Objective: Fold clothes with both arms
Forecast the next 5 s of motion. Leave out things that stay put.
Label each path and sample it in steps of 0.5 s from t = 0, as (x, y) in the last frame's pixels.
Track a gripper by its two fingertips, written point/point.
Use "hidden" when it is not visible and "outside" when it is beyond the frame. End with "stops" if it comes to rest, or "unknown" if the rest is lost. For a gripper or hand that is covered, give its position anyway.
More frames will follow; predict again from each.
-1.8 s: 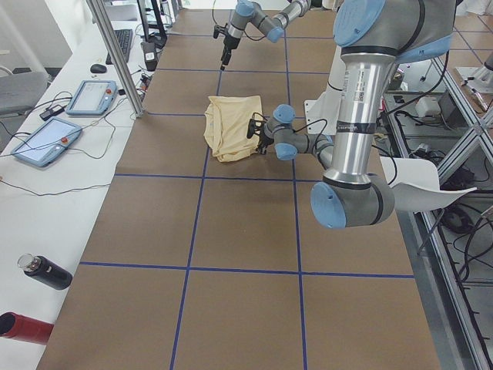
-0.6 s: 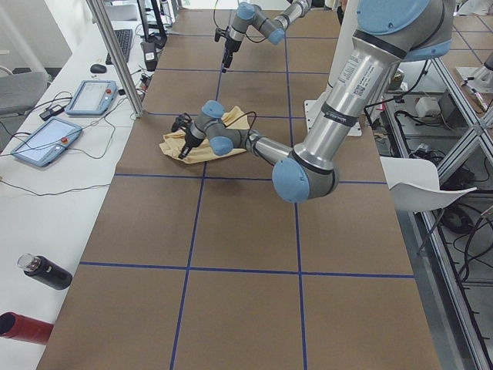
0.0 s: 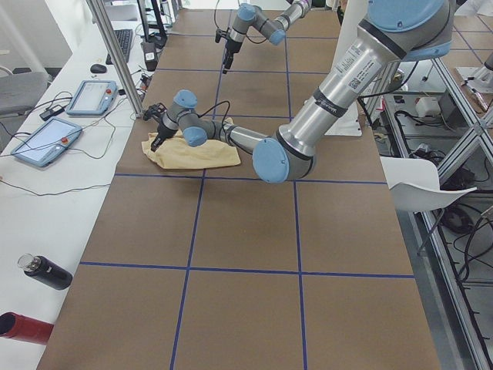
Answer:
pale yellow shirt: (194, 146) (193, 148) (193, 150) (193, 150) (193, 150) (193, 150) (199, 145) (213, 135) (226, 125) (234, 119) (234, 119)
robot's left gripper: (154, 151)/(156, 148) (157, 158)/(168, 147) (160, 159)/(171, 147) stops
robot's right gripper: (224, 74)/(224, 65) (215, 91)/(219, 83) (208, 112)/(214, 103) (209, 120)/(212, 114) (207, 124)/(210, 118) (209, 125)/(211, 121) (213, 122)/(213, 121) (236, 106)/(236, 106) (250, 96)/(250, 96) (243, 94)/(243, 88) (230, 83)/(229, 75)

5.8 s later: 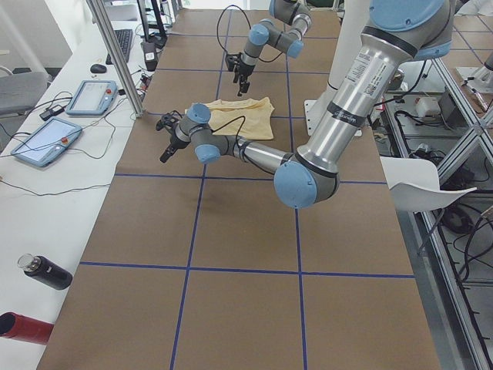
robot's right gripper: (239, 96)/(235, 83) (245, 109)/(239, 96) (253, 109)/(248, 101) (260, 106)/(255, 99) (259, 106)/(255, 100) (258, 100)/(258, 100) (265, 94)/(265, 94) (258, 99)/(253, 89) (233, 103)/(227, 90) (224, 104)/(219, 91) (222, 108)/(217, 94)

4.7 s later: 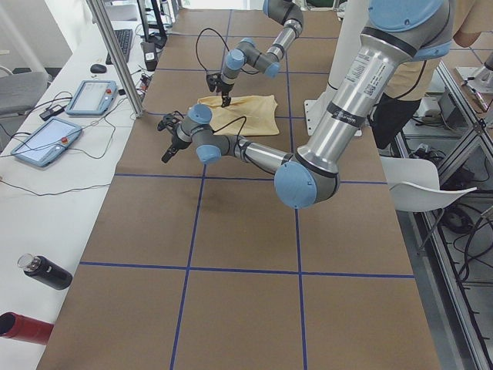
robot's left gripper: (164, 161)/(176, 149) (164, 161)/(176, 149) (165, 161)/(176, 149) (167, 159)/(178, 146) (185, 145)/(193, 130) (235, 123)/(238, 106) (264, 130)/(264, 114) (268, 136)/(268, 124) (271, 138)/(271, 128) (273, 137)/(273, 127) (275, 135)/(275, 127)
robot's right gripper: (223, 106)/(218, 93) (222, 107)/(217, 93) (218, 100)/(213, 86) (213, 87)/(207, 73) (223, 81)/(219, 71) (239, 77)/(238, 69) (242, 76)/(243, 69) stops

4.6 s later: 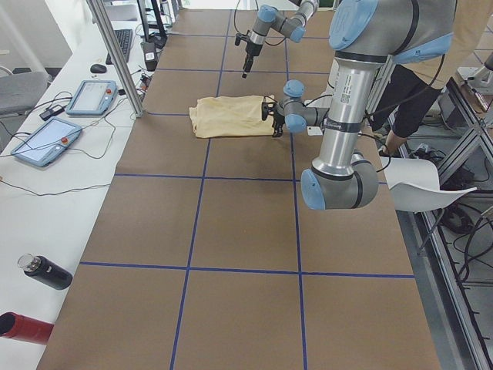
robot's right gripper: (243, 78)/(244, 70) (243, 78)/(244, 70) (244, 78)/(244, 71) (244, 78)/(245, 71) (245, 79)/(245, 71) (244, 79)/(245, 71) (245, 80)/(245, 72) (256, 90)/(258, 83) (263, 101)/(266, 94) (259, 102)/(262, 95) (258, 104)/(260, 99)

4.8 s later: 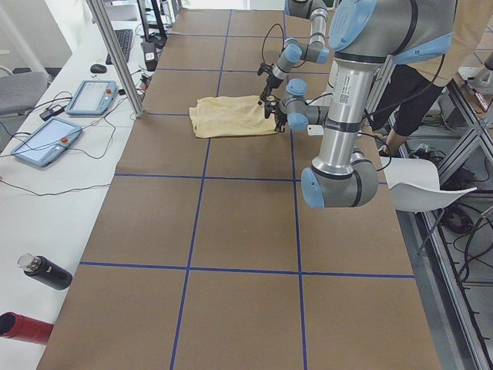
pale yellow shirt: (236, 116) (236, 116) (236, 116) (236, 116) (236, 116) (239, 113) (244, 112) (249, 110) (244, 112) (239, 113) (237, 114)
robot's left gripper: (276, 130)/(276, 130) (276, 130)/(276, 130) (276, 130)/(276, 130) (276, 131)/(276, 130) (276, 129)/(276, 129) (278, 120)/(278, 119) (285, 101)/(285, 101) (273, 103)/(273, 102) (238, 108)/(238, 108) (223, 115)/(223, 115) (215, 120)/(216, 117)
robot's right gripper: (259, 104)/(260, 98) (259, 105)/(261, 98) (260, 105)/(262, 99) (261, 104)/(262, 103) (261, 104)/(262, 103) (265, 96)/(265, 96) (282, 85)/(282, 85) (268, 81)/(268, 81) (244, 81)/(245, 81) (227, 89)/(227, 89) (216, 90)/(217, 87)

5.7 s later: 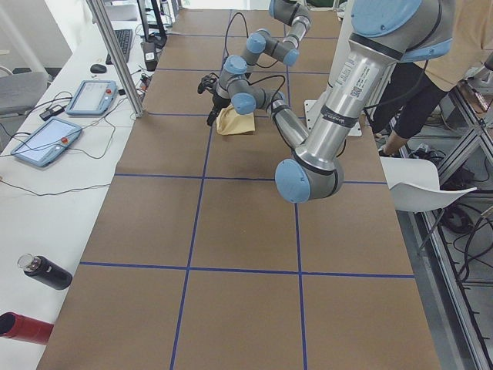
robot's left gripper: (209, 125)/(218, 112) (210, 126)/(218, 113) (210, 126)/(218, 113) (210, 125)/(218, 113) (211, 123)/(220, 110) (206, 130)/(218, 118) (179, 175)/(198, 161) (168, 273)/(191, 250) (197, 291)/(208, 260) (203, 268)/(214, 240) (212, 261)/(222, 234)
robot's right gripper: (229, 100)/(231, 90) (241, 111)/(243, 100) (230, 108)/(232, 99) (208, 104)/(210, 95) (194, 97)/(197, 87) (202, 68)/(204, 59) (220, 29)/(218, 22) (239, 16)/(236, 9) (246, 13)/(243, 6) (248, 12)/(245, 6) (252, 13)/(249, 7)

